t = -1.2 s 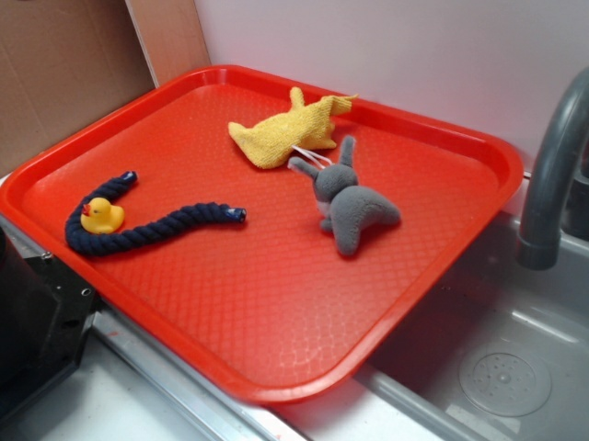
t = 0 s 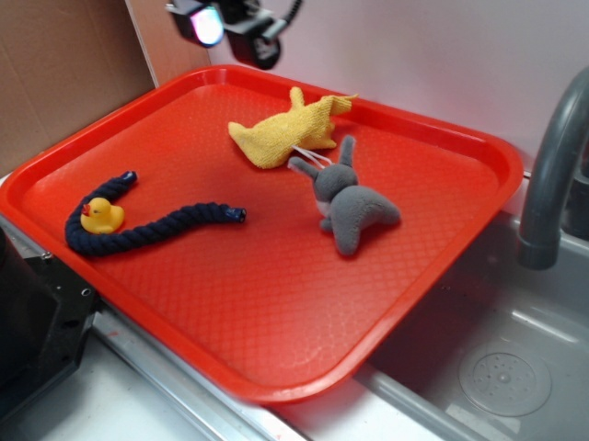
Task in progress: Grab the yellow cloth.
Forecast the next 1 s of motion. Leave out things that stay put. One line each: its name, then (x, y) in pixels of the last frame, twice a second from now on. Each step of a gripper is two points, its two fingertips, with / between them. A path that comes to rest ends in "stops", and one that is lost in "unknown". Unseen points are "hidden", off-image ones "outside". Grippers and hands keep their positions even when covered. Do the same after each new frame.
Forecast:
robot's right gripper: (217, 48)/(264, 64) (276, 98)/(318, 118) (302, 130)/(327, 144)

